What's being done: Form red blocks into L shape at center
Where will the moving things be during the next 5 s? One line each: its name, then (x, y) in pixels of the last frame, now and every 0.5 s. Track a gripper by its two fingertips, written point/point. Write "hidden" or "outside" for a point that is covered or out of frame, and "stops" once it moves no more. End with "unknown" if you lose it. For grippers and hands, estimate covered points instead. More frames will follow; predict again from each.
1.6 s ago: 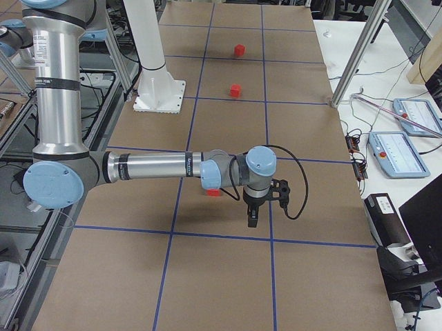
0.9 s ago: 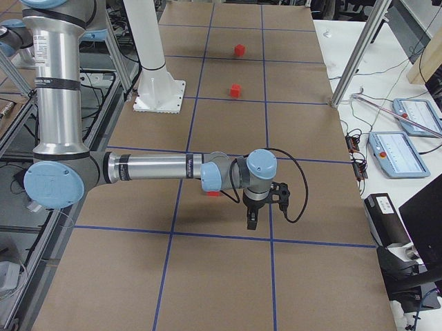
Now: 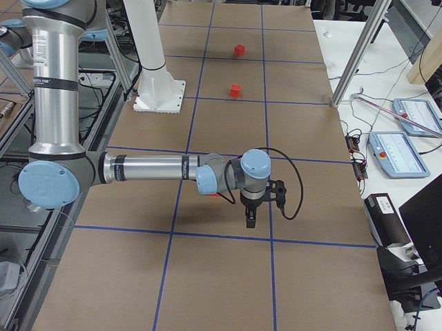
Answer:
red block: (213, 190) (213, 190) (213, 190) (213, 190) (213, 190) (214, 186) (215, 181) (216, 175) (229, 139) (229, 102) (227, 94)
robot's right gripper: (250, 201)/(250, 224) (244, 197)/(244, 218) (235, 181)/(233, 201) (220, 174)/(218, 192) (215, 176)/(214, 194) (215, 179)/(213, 196) (215, 181)/(213, 194) (217, 170)/(216, 179) (229, 135)/(229, 145) (230, 97)/(229, 104) (228, 82)/(226, 88)

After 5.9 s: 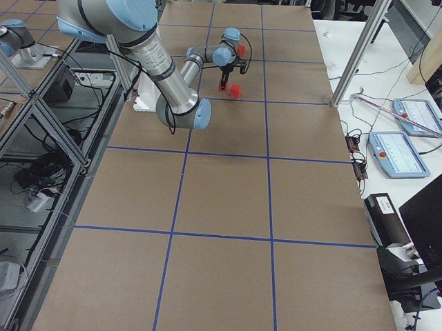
robot's right gripper: (224, 84)/(223, 90) (227, 87)/(226, 93) (227, 87)/(226, 92) (228, 87)/(227, 92) (228, 87)/(226, 93) (228, 87)/(226, 93) (228, 88)/(227, 93) (228, 88)/(227, 93) (228, 88)/(227, 94) (229, 85)/(227, 94) (232, 80)/(229, 89)

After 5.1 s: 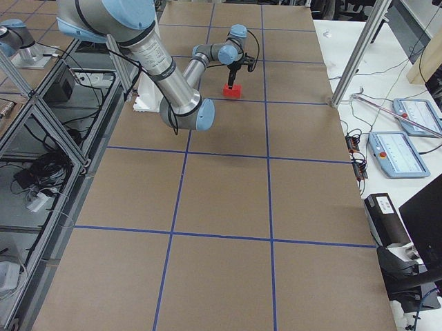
robot's left gripper: outside/(241, 2) (240, 12)/(240, 15) (241, 26)/(236, 32) (241, 33)/(234, 40) (242, 41)/(234, 47) (243, 45)/(235, 51) (243, 47)/(236, 53) (242, 48)/(236, 54) (239, 48)/(237, 52) (242, 45)/(244, 49) (238, 60)/(244, 63)
robot's right gripper: (233, 79)/(230, 89) (240, 90)/(236, 102) (246, 109)/(243, 122) (246, 124)/(245, 136) (246, 125)/(245, 138) (246, 125)/(245, 137) (246, 125)/(245, 137) (246, 125)/(245, 137) (246, 124)/(245, 137) (247, 124)/(246, 137) (253, 129)/(251, 142)

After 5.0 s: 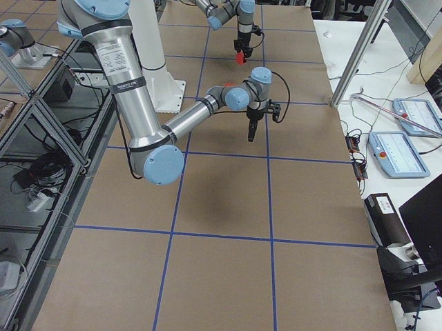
red block: (241, 58) (243, 65) (244, 71) (244, 77) (242, 79) (239, 81) (238, 83) stops
robot's left gripper: (238, 59)/(244, 62) (240, 73)/(248, 75) (241, 77)/(249, 78) (240, 79)/(249, 79) (237, 82)/(245, 82) (234, 84)/(242, 84) (232, 85)/(241, 86) stops
robot's right gripper: (252, 128)/(250, 141) (255, 136)/(252, 149) stops

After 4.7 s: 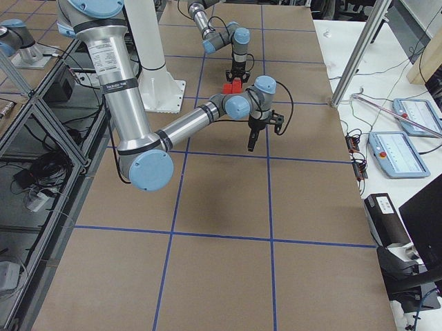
robot's left gripper: (232, 87)/(240, 88) (229, 86)/(243, 87) (229, 84)/(243, 85) (222, 69)/(236, 72) (218, 57)/(231, 61) (225, 38)/(234, 43) (239, 12)/(243, 18) outside/(244, 5) outside/(245, 0) stops
robot's right gripper: (254, 137)/(250, 150) (254, 137)/(250, 150) (254, 137)/(250, 150) (254, 137)/(250, 150) (255, 137)/(251, 150) (258, 143)/(255, 157) (262, 163)/(261, 181) (265, 184)/(267, 206) (266, 188)/(269, 210) stops

